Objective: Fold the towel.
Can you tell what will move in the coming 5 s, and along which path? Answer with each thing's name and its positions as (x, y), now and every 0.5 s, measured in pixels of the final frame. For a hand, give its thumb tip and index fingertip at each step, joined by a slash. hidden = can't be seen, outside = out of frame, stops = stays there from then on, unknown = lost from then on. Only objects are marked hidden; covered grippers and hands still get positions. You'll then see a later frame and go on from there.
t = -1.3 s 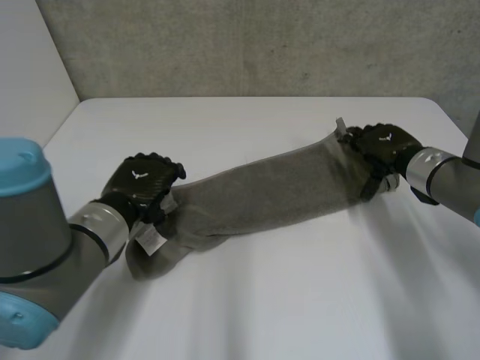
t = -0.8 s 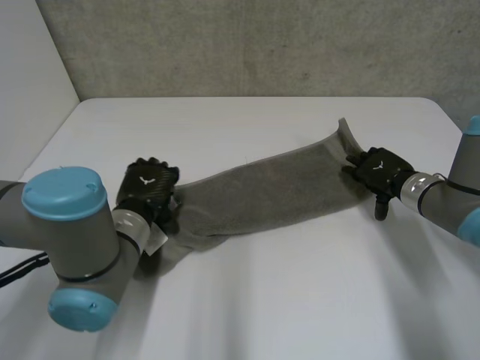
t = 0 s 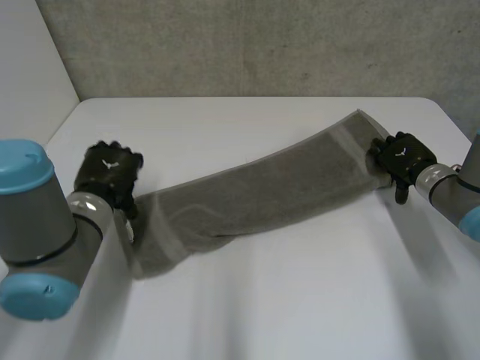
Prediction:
grey towel: (259, 193) (259, 194) (259, 194) (264, 189) (269, 187) (271, 197) (300, 217) (292, 230) (269, 234) (249, 235) (244, 235)
left black robot hand: (133, 215)/(139, 164) (155, 264)/(170, 217) (159, 275)/(174, 240) (140, 248)/(151, 216) (125, 225)/(134, 197) (128, 221)/(138, 193) (147, 235)/(161, 201) (139, 222)/(155, 150) (119, 193)/(129, 115) (133, 195)/(142, 116) (168, 214)/(180, 138)
right black robot hand: (401, 201)/(373, 148) (397, 195)/(371, 150) (395, 196)/(372, 156) (392, 194)/(373, 163) (395, 194)/(380, 170) (420, 201)/(407, 178) (461, 227)/(444, 204) (460, 194)/(442, 171) (305, 190)/(288, 167) (234, 212)/(214, 171) (285, 227)/(256, 158)

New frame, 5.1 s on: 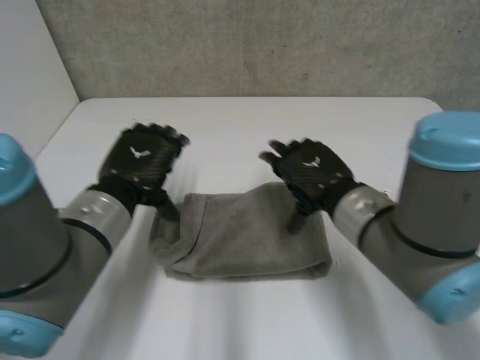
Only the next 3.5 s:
grey towel: (244, 236) (245, 234) (249, 234) (253, 236) (250, 241) (247, 246) stops
left black robot hand: (174, 218)/(186, 141) (195, 259)/(207, 191) (178, 241)/(187, 171) (163, 223)/(172, 147) (185, 244)/(193, 172) (209, 266)/(216, 198) (207, 243)/(212, 170) (185, 185)/(188, 97)
right black robot hand: (293, 229)/(263, 156) (321, 267)/(302, 230) (291, 259)/(279, 226) (256, 249)/(240, 214) (264, 260)/(246, 211) (273, 271)/(253, 208) (300, 240)/(284, 164) (342, 176)/(333, 89)

